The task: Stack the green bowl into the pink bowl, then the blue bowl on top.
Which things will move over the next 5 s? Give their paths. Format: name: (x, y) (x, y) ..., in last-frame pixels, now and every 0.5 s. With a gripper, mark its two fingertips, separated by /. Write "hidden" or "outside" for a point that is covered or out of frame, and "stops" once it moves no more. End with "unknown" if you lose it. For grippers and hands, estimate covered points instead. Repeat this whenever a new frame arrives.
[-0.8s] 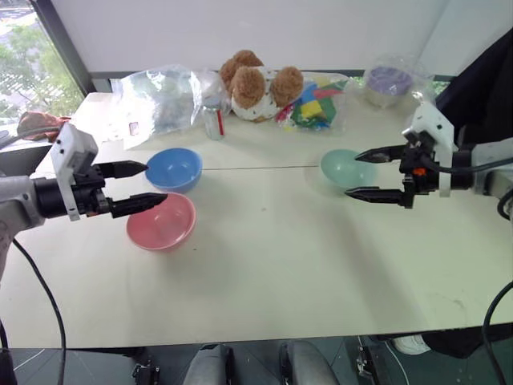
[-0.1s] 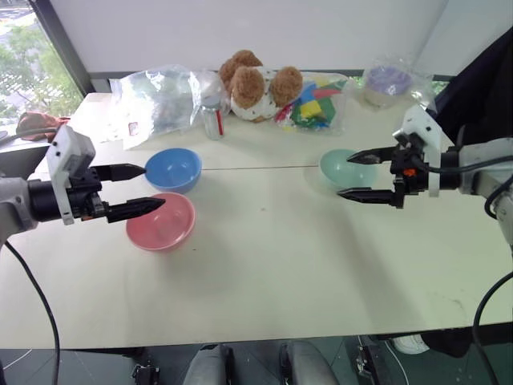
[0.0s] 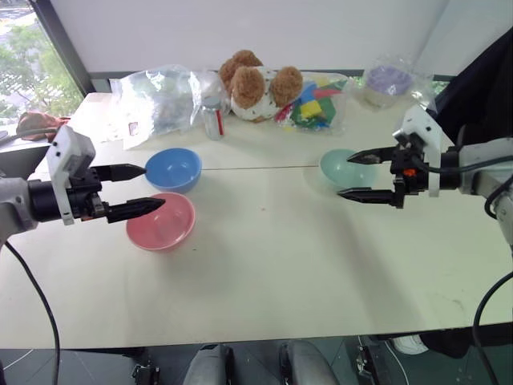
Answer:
pink bowl: (160, 222) (160, 222) (198, 217) (235, 212) (266, 218) stops
green bowl: (347, 171) (347, 171) (347, 171) (347, 171) (347, 171) (347, 171) (343, 168) (294, 194) (266, 213) (269, 217) (271, 217)
left gripper: (147, 170)/(166, 201) (153, 208)/(163, 245) (192, 218)/(199, 244) (231, 228)/(236, 243) (269, 226)/(262, 251) (254, 188)/(249, 224) (195, 167)/(207, 199) (173, 174)/(185, 208) (158, 176)/(173, 211) (163, 174)/(176, 206) (172, 176)/(181, 198)
right gripper: (346, 160)/(337, 193) (346, 160)/(337, 193) (346, 161)/(336, 194) (345, 162)/(335, 195) (348, 166)/(335, 196) (346, 174)/(332, 198) (336, 183)/(328, 193) (298, 206)/(291, 221) (264, 209)/(269, 240) (280, 168)/(281, 207) (312, 145)/(299, 179)

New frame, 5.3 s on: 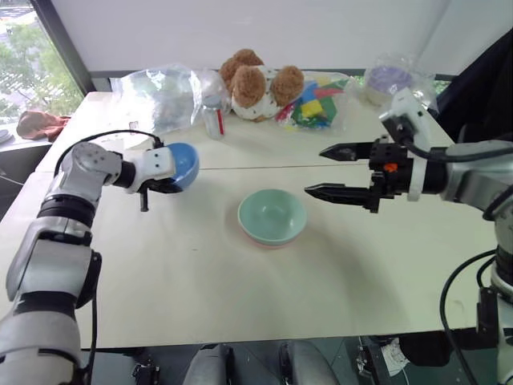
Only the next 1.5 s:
blue bowl: (172, 168) (277, 167) (273, 214) (268, 213)
left gripper: (176, 180)/(184, 190) (262, 180)/(267, 197) (265, 225)/(252, 240) (248, 154)/(236, 193)
right gripper: (318, 154)/(304, 189) (361, 180)/(345, 214) (376, 186)/(358, 225) (370, 184)/(355, 222)

